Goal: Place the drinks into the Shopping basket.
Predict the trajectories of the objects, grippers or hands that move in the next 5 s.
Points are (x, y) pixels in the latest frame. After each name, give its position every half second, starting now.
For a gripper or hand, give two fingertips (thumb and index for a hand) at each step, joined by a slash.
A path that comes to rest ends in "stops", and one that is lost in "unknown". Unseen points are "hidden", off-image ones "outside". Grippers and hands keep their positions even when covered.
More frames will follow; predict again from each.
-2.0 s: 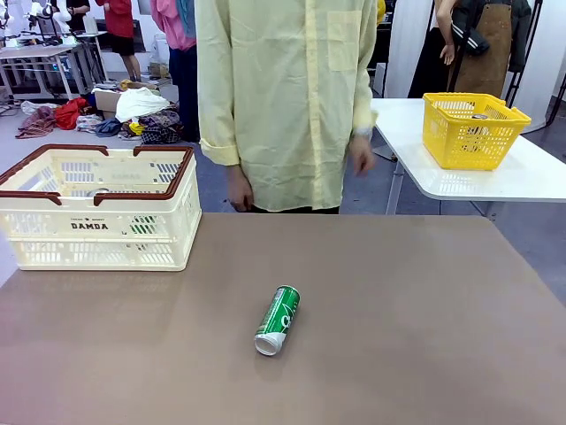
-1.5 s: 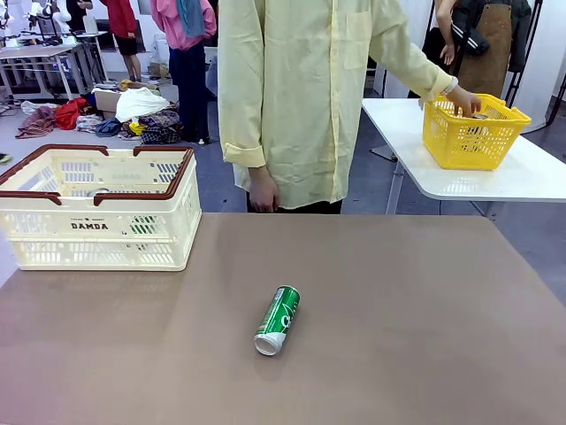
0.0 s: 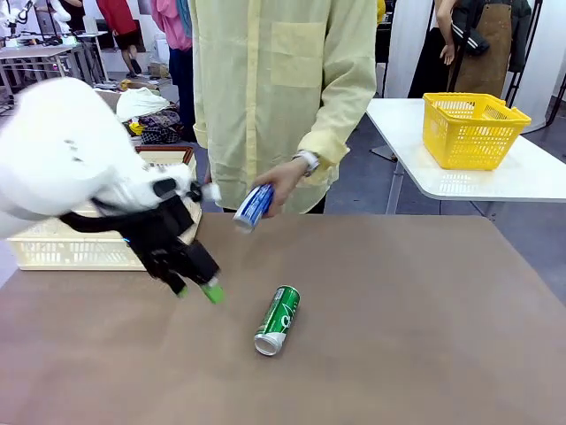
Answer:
blue drink can: (254, 208) (178, 302) (166, 328) stops
hand on the left: (210, 191)/(210, 198) outside outside (218, 186)/(218, 191) (239, 189)/(234, 193) outside outside outside outside (226, 180)/(222, 185) (228, 180)/(224, 185)
hand on the right: (253, 186)/(267, 216) (173, 282)/(200, 305) (149, 315)/(186, 333) (253, 195)/(262, 210) (365, 212)/(371, 219) (354, 206)/(359, 212) (342, 201)/(348, 206) (331, 196)/(337, 200) (328, 197)/(334, 202) stops
robot's left gripper: (219, 302)/(188, 297) outside outside outside (84, 240)/(37, 247) (273, 317)/(225, 299) (298, 310)/(253, 296) (300, 321)/(255, 306) (300, 329)/(259, 317) (302, 335)/(261, 324) (289, 339)/(263, 331)

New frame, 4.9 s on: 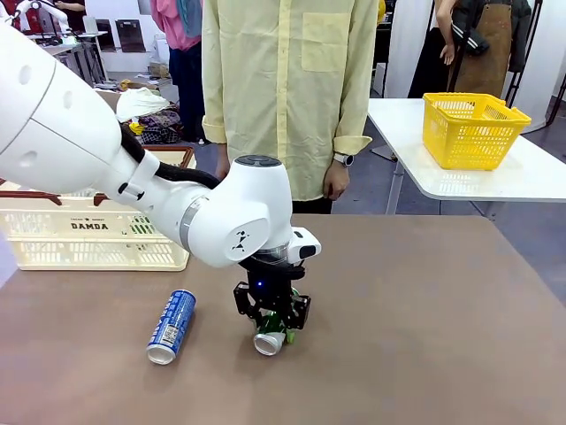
green drink can: (278, 321) (277, 321) (280, 295) (273, 279) (251, 275) (219, 253) (175, 203) (131, 153) (120, 147) (132, 168) (139, 183)
hand on the left: (227, 179)/(224, 184) (230, 182)/(225, 188) outside outside outside outside outside (229, 203)/(223, 206) stops
hand on the right: (325, 195)/(332, 200) (323, 199)/(331, 205) (324, 199)/(332, 205) (326, 200)/(333, 205) (327, 201)/(334, 206) (328, 203)/(335, 207) (327, 206)/(334, 210) (327, 209)/(334, 212) stops
robot's left gripper: (291, 340)/(262, 331) (287, 343)/(266, 335) (297, 321)/(274, 312) (270, 308)/(246, 295) (250, 317)/(227, 303) (213, 228)/(188, 227) (133, 142)/(109, 147) (137, 146)/(113, 150) (139, 156)/(116, 159) (149, 180)/(129, 182) (156, 199)/(137, 200)

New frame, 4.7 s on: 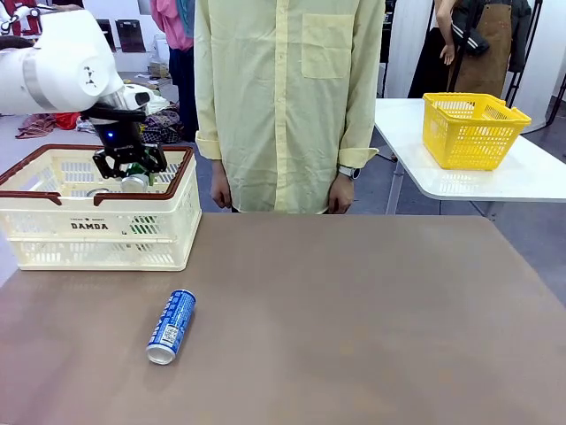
green drink can: (137, 176) (140, 188) (144, 200) (147, 213) (149, 228) (150, 237) stops
robot's left gripper: (154, 188)/(134, 190) (157, 204)/(137, 206) (160, 213)/(141, 214) (168, 212)/(138, 213) (167, 201)/(132, 202) (144, 151)/(107, 161) (79, 136)/(64, 174) (6, 205)/(14, 251) stops

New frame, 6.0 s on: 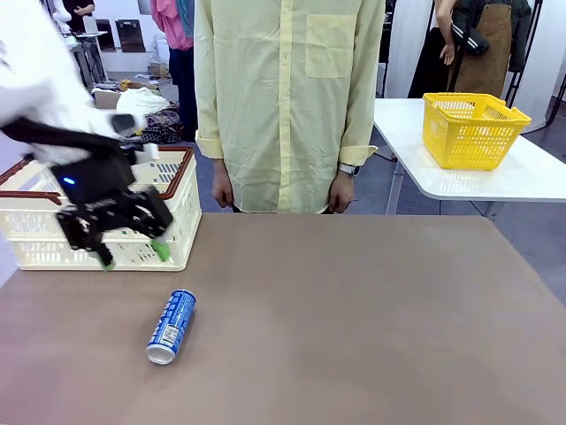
blue drink can: (171, 327) (171, 327) (171, 327) (171, 327) (171, 327) (171, 327) (170, 327) (166, 327) (166, 316) (160, 276) (123, 240)
robot's left gripper: (159, 256)/(110, 267) (182, 239)/(135, 238) (184, 246)/(137, 245) (185, 267)/(140, 263) (195, 310)/(153, 305) (192, 323)/(151, 319) (190, 330)/(152, 327) (185, 336)/(163, 335) (183, 337)/(169, 335) (188, 293)/(173, 291) (153, 250)/(137, 249)

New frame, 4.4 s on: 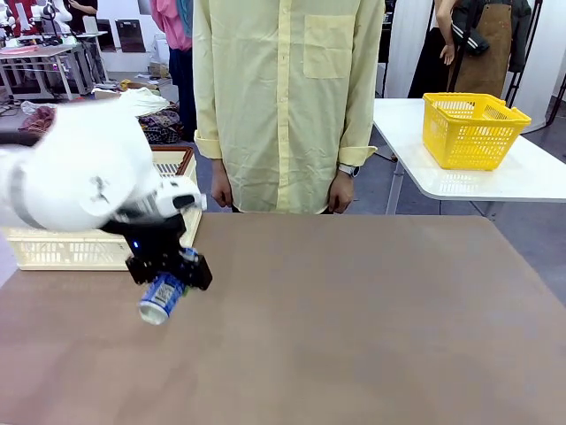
blue drink can: (170, 285) (122, 239) (120, 240) (90, 181) (65, 116) (67, 131) (78, 139) (94, 161) (99, 179) (101, 186) (100, 189)
hand on the right: (330, 209)/(337, 212) (331, 209)/(338, 212) (331, 209)/(338, 212) (330, 208)/(337, 212) (330, 207)/(337, 210) (332, 204)/(338, 207) stops
robot's left gripper: (190, 303)/(176, 301) (157, 257)/(141, 255) (157, 263)/(141, 260) (110, 184)/(93, 183) (92, 133)/(77, 135) (90, 146)/(76, 149) (100, 153)/(86, 155) (114, 176)/(102, 177) (118, 195)/(106, 196) (119, 201)/(107, 202) (122, 202)/(105, 203)

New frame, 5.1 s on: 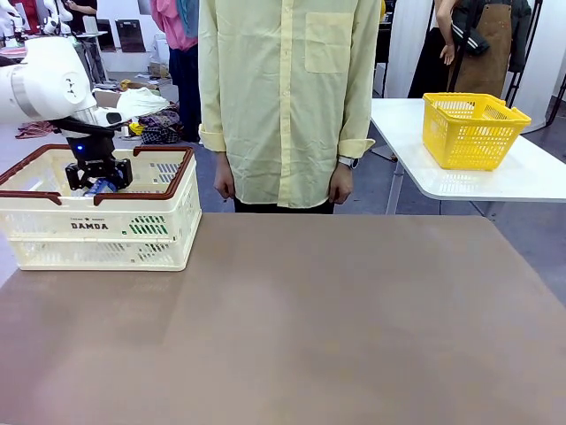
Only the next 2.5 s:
blue drink can: (100, 189) (105, 241) stops
robot's left gripper: (124, 203)/(103, 204) (129, 199)/(95, 201) (129, 197)/(95, 199) (120, 164)/(86, 169) (33, 79)/(22, 118) outside

